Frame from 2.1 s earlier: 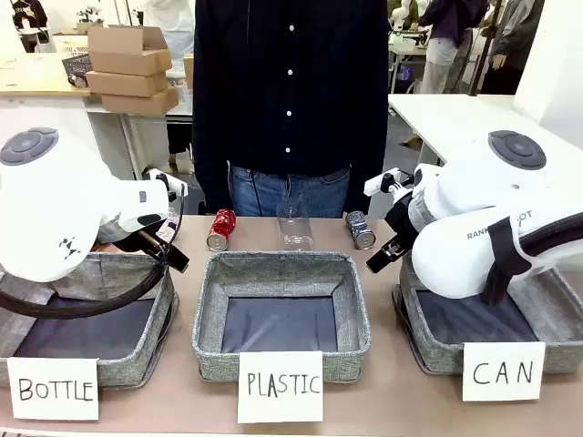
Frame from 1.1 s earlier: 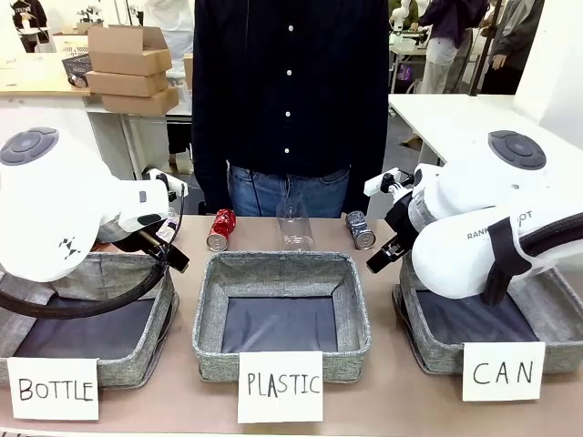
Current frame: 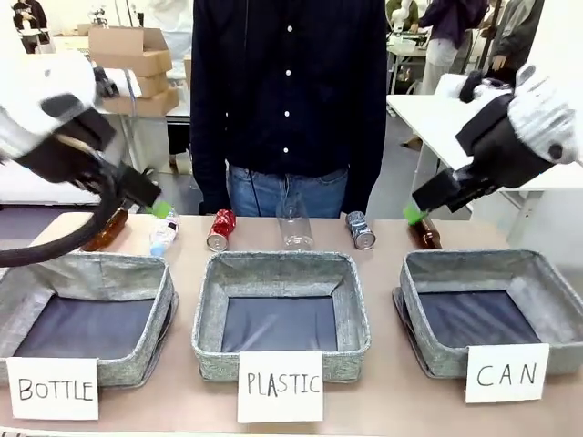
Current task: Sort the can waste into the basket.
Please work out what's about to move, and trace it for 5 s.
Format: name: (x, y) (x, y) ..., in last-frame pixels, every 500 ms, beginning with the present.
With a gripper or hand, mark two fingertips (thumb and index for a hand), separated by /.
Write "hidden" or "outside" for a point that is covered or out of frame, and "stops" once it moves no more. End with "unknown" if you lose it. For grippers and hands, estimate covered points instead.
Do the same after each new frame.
small plastic bottle with blue cap: (164, 232) (164, 232) (164, 232) (169, 226) (188, 199) hidden hidden (268, 326) stops
hand on the left: outside outside (228, 204)/(213, 213) (185, 212)/(150, 218) (206, 202)/(168, 204) outside (274, 68)/(262, 69) (264, 304)/(247, 315) (234, 169)/(229, 180) (213, 218)/(205, 228) (213, 218)/(205, 228)
hand on the right: outside outside outside outside (337, 221)/(345, 228) (339, 219)/(346, 228) (342, 219)/(349, 227) (345, 216)/(352, 224) outside (313, 217)/(322, 222) (317, 218)/(324, 224)
robot's left gripper: (160, 213)/(121, 199) (66, 145)/(80, 175) (51, 142)/(72, 186) (39, 135)/(63, 179) stops
robot's right gripper: (449, 206)/(409, 215) (495, 178)/(490, 133) (513, 161)/(513, 104) (516, 163)/(520, 104) (445, 175)/(414, 148) (399, 217)/(364, 204) (394, 214)/(361, 199) (375, 219)/(344, 210) (371, 232)/(340, 229) (363, 236)/(360, 236) (367, 234)/(353, 235)

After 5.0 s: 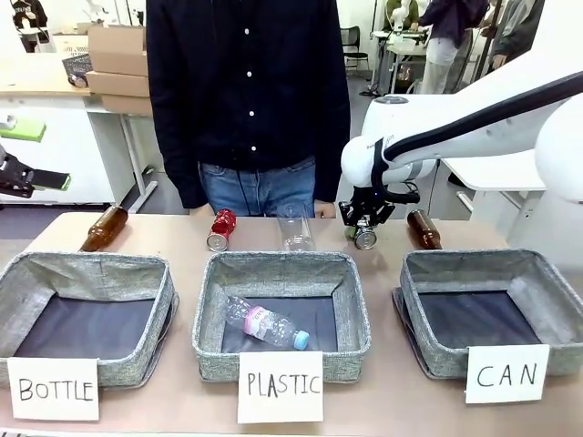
brown glass bottle: (104, 229) (138, 207) (172, 185) (206, 162) (172, 203) (139, 243) (108, 283) (86, 319) (72, 328) (67, 328) (73, 328)
crushed black can: (363, 231) (405, 243) (448, 255) (491, 267) (478, 287) (465, 306) (455, 322) stops
hand on the left: (213, 218)/(205, 228) (216, 197)/(201, 211) (219, 176)/(197, 194) (222, 155)/(193, 177) (189, 195)/(155, 215) (156, 236)/(118, 253) (132, 260)/(92, 273) (144, 217)/(117, 224) (203, 218)/(195, 226) stops
hand on the right: (317, 218)/(324, 224) (322, 218)/(329, 225) (327, 219)/(335, 227) (332, 220)/(340, 229) (333, 219)/(341, 228) (334, 218)/(342, 227) (334, 218)/(341, 226) (327, 218)/(335, 226) (313, 219)/(322, 228) (307, 217)/(315, 223) (309, 218)/(317, 224)
robot's left gripper: (42, 135)/(65, 179) (42, 135)/(65, 179) (42, 134)/(65, 178) (41, 134)/(65, 178) (41, 134)/(65, 179) (41, 134)/(65, 179) (41, 135)/(65, 179) (41, 135)/(65, 179) (41, 135)/(65, 179) (96, 139)/(96, 178) (213, 181)/(188, 202)
robot's right gripper: (367, 234)/(353, 235) (369, 229)/(354, 230) (431, 222)/(415, 223) (497, 274)/(483, 278) (494, 267)/(472, 274) (487, 250)/(459, 252) (463, 177)/(466, 141) (462, 186)/(460, 153) stops

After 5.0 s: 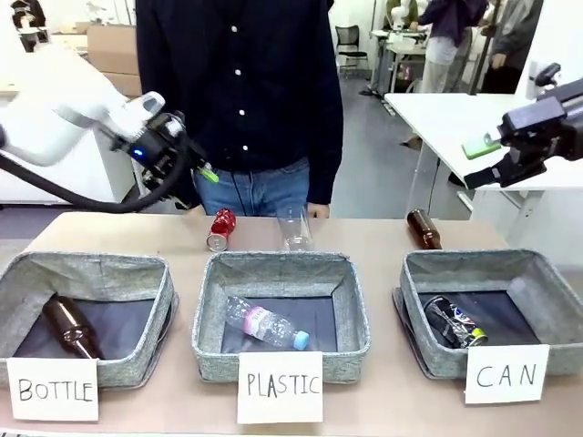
small plastic bottle with blue cap: (266, 323) (266, 323) (266, 323) (266, 323) (266, 323) (266, 323) (254, 319) (242, 314) (238, 312) stops
crushed red can: (221, 229) (221, 229) (221, 229) (221, 229) (220, 229) (219, 229) (199, 236) (178, 244) (192, 236) (228, 218) (388, 192)
large clear plastic bottle: (294, 225) (294, 225) (299, 192) (316, 76) (307, 153) (298, 231) (294, 266) (290, 301) (289, 315) stops
hand on the left: (205, 218)/(197, 228) (218, 218)/(209, 227) (221, 217)/(211, 227) outside outside outside outside (218, 219)/(210, 229) outside outside (201, 221)/(193, 230)
hand on the right: (309, 218)/(317, 224) (303, 200)/(315, 209) (277, 189)/(301, 203) (285, 85)/(302, 106) (292, 143)/(315, 181) (299, 201)/(328, 256) (303, 204)/(323, 240) (308, 207)/(319, 223) (309, 212)/(317, 219) (308, 218)/(316, 224) (315, 217)/(323, 222)
robot's left gripper: (213, 181)/(188, 202) (229, 206)/(201, 222) (235, 213)/(204, 221) (233, 236)/(201, 239) (223, 235)/(216, 236) (225, 232)/(210, 234) (220, 208)/(205, 213) (179, 228)/(172, 230) (171, 246)/(167, 246) (229, 229)/(222, 224) (393, 200)/(387, 186)
robot's right gripper: (464, 184)/(463, 152) (464, 184)/(463, 151) (465, 184)/(463, 151) (465, 184)/(463, 151) (465, 184)/(463, 151) (465, 184)/(463, 151) (465, 184)/(463, 151) (465, 183)/(463, 151) (465, 183)/(463, 151) (535, 144)/(529, 120) outside

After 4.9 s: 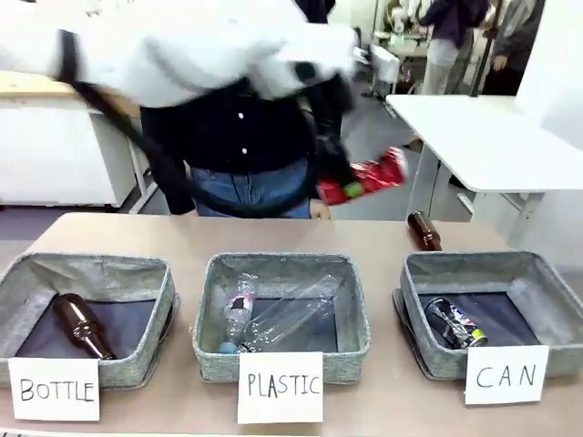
crushed red can: (362, 178) (491, 249) (511, 264) (494, 275) (476, 308) (502, 315) stops
brown glass bottle: (424, 231) (424, 231) (424, 231) (412, 200) (363, 75) hidden hidden hidden hidden hidden hidden
hand on the left: (198, 221)/(189, 229) (214, 222)/(206, 230) (224, 221)/(215, 230) (225, 220)/(216, 229) (223, 218)/(215, 228) (223, 218)/(215, 228) (225, 218)/(217, 228) (229, 216)/(220, 225) (270, 130)/(261, 145) outside outside
hand on the right: (312, 218)/(321, 223) (327, 212)/(334, 219) (380, 225)/(406, 228) (411, 240)/(443, 248) outside outside outside outside outside outside (313, 196)/(322, 205)
robot's left gripper: (359, 192)/(353, 179) (504, 267)/(488, 255) (509, 265)/(492, 252) (499, 280)/(475, 257) (499, 268)/(469, 243) (495, 246)/(454, 229) (452, 255)/(407, 248) (250, 174)/(244, 205) (102, 112)/(132, 174) (113, 116)/(141, 177) (111, 115)/(139, 176)
robot's right gripper: outside outside outside outside outside outside outside (507, 166)/(505, 114) (430, 169)/(426, 110) stops

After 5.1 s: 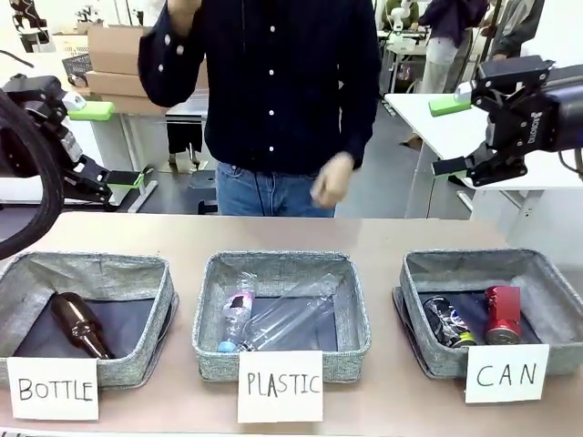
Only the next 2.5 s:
brown glass bottle: (82, 326) (77, 327) (63, 333) (63, 333) (67, 331) (68, 331)
hand on the left: outside (128, 306)/(90, 328) (145, 252)/(120, 265) (185, 216)/(172, 224) (205, 220)/(196, 229) (206, 223)/(197, 231)
hand on the right: (313, 196)/(322, 205) (323, 212)/(332, 216) (325, 215)/(333, 219) (319, 216)/(327, 221) stops

